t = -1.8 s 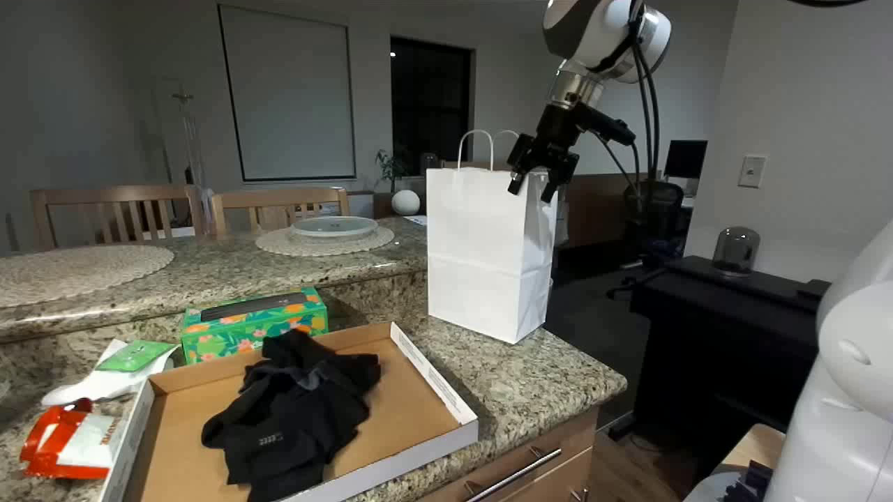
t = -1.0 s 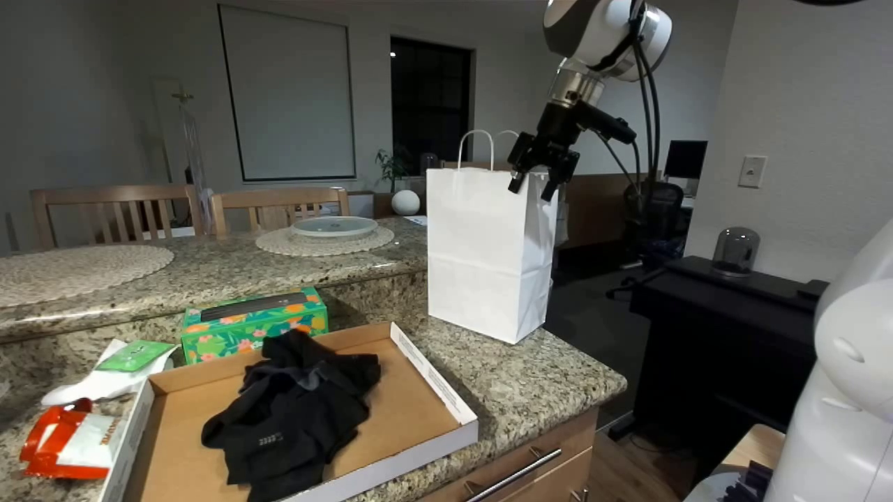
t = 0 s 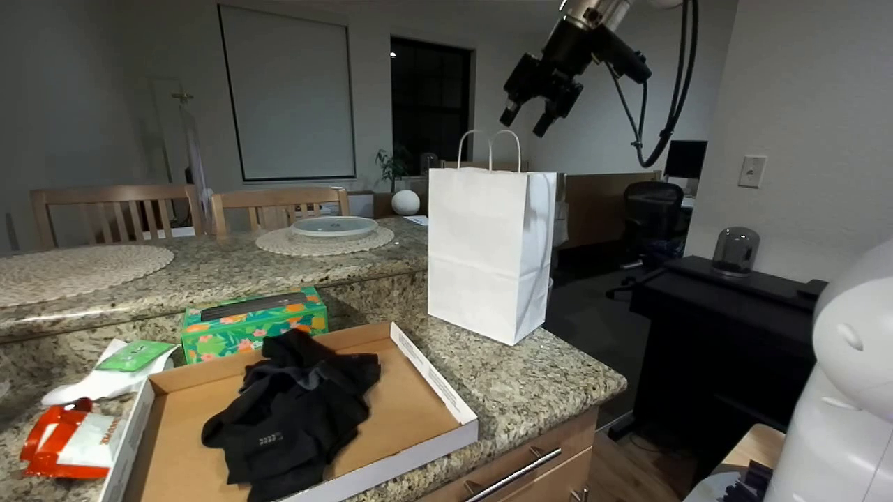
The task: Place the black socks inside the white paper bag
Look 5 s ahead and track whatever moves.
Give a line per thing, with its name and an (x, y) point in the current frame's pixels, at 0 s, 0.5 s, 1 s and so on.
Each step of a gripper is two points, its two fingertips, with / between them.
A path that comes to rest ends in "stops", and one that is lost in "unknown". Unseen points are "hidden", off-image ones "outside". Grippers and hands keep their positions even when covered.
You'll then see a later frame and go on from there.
white paper bag: (490, 252) (490, 252) (490, 252) (489, 252) (480, 253) (490, 255) (500, 257) (506, 261) stops
gripper: (536, 138)/(505, 128) (517, 155)/(487, 149) (501, 196)/(477, 194) (498, 201)/(476, 195) (466, 220)/(439, 213) (478, 208)/(448, 199) (504, 218)/(474, 213) (514, 224)/(485, 222) (526, 212)/(495, 208) (518, 186)/(483, 182) (488, 88)/(449, 77)

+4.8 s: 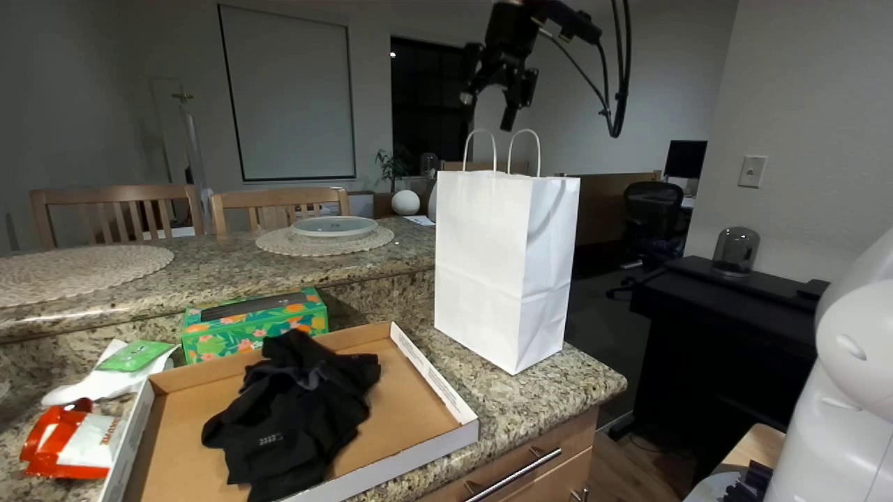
black sock with grey patch: (285, 389) (285, 389) (285, 389) (285, 389) (285, 391) (283, 389) (277, 375) (270, 355) (270, 226) (312, 67) (415, 18)
gripper: (505, 133)/(468, 125) (428, 41)/(381, 25) (327, 140)/(264, 140) (323, 281)/(268, 293) (307, 365)/(252, 389) (306, 384)/(270, 406) (293, 382)/(281, 389) (272, 332)/(265, 335) (273, 178)/(264, 179) outside outside

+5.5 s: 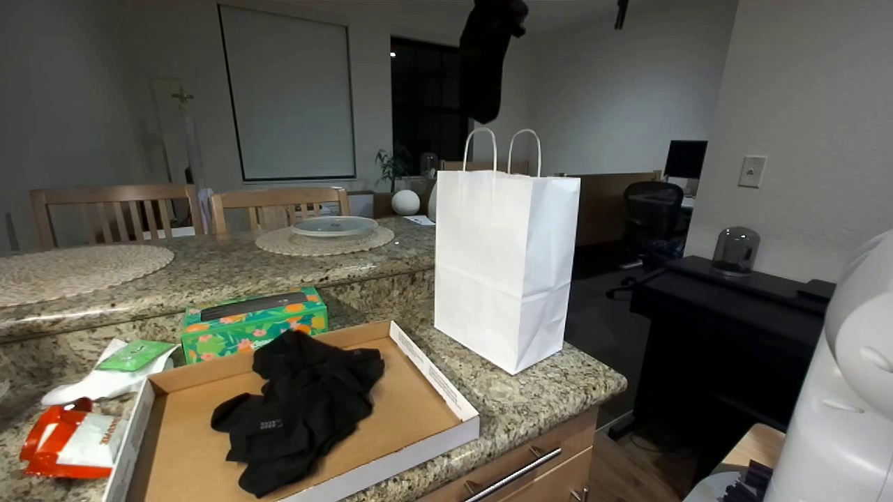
black sock with grey patch: (487, 50) (504, 114) (498, 142) (508, 163) hidden hidden hidden hidden hidden hidden hidden
gripper: (502, 8)/(497, 7) (513, 83)/(509, 84) (502, 106)/(498, 107) (511, 123)/(501, 126) (494, 53)/(468, 56) (388, 58)/(344, 60) (327, 188)/(274, 195) (327, 304)/(277, 320) (322, 369)/(270, 394) (331, 374)/(305, 389) (315, 388)/(312, 390)

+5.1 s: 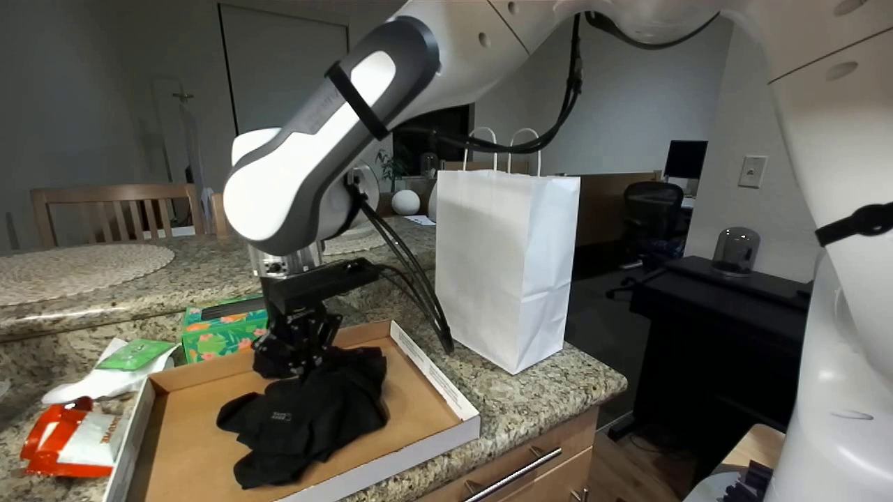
black sock: (286, 427) (308, 291) (331, 155) (359, 25) (451, 10) (489, 41) (497, 71) hidden hidden hidden hidden
gripper: (312, 384)/(309, 385) (275, 272)/(272, 273) (282, 105)/(278, 105) outside outside (493, 3)/(490, 3) (500, 58)/(498, 58) (508, 94)/(506, 94) (503, 66)/(486, 69) outside (338, 74)/(295, 80)

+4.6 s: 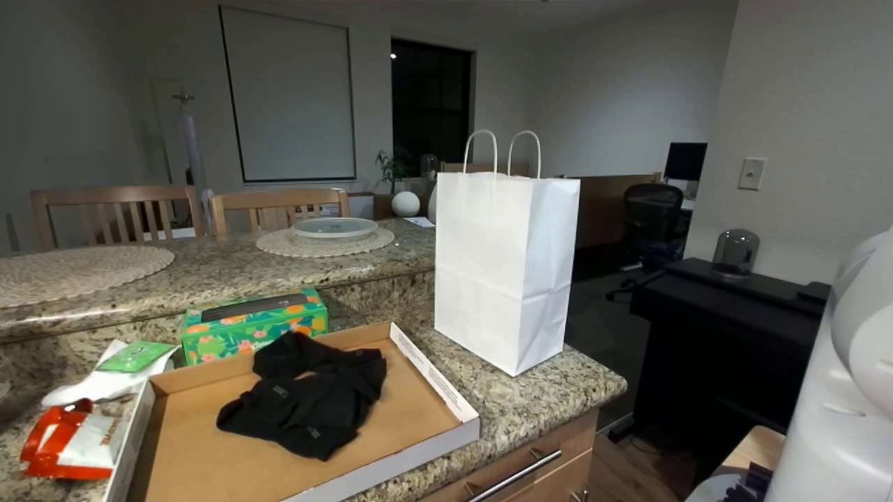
black sock bundle: (310, 392) (310, 392) (310, 392) (310, 391) (311, 381) (315, 372) (303, 318) (296, 175) (353, 40) (436, 6) (473, 38)
black sock: (303, 425) (303, 425) (303, 425) (303, 425) (298, 407) stops
gripper: outside (327, 108)/(284, 117) (329, 266)/(287, 289) (340, 375)/(300, 405) (331, 369)/(309, 384) (326, 375)/(320, 380) (307, 318)/(301, 322) (288, 169)/(281, 171) outside outside (471, 21)/(466, 19)

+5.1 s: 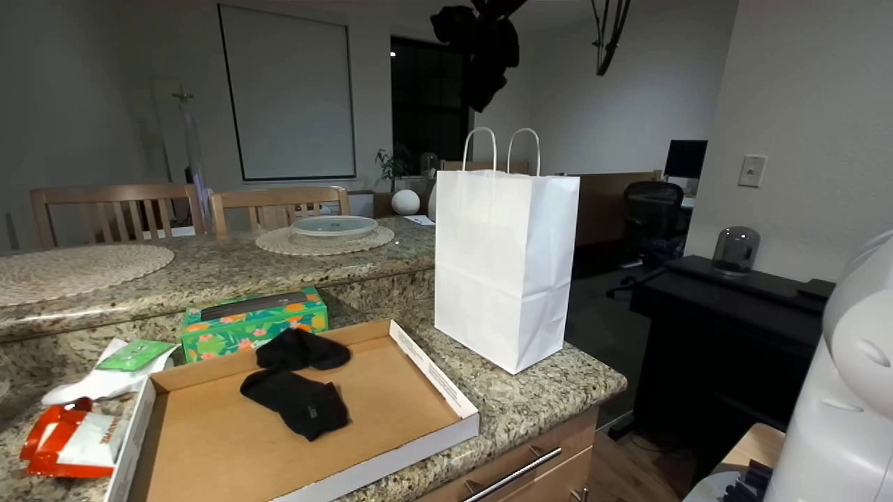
black sock bundle: (480, 49) (483, 107) (487, 165) hidden hidden hidden hidden hidden hidden hidden hidden
gripper: (480, 39)/(475, 38) (494, 101)/(489, 100) (491, 133)/(481, 132) (471, 72)/(443, 67) (388, 56)/(347, 53) (334, 155)/(292, 163) (333, 278)/(292, 301) (325, 353)/(284, 385) (316, 389)/(286, 416) (310, 394)/(300, 403) (297, 359)/(293, 362)

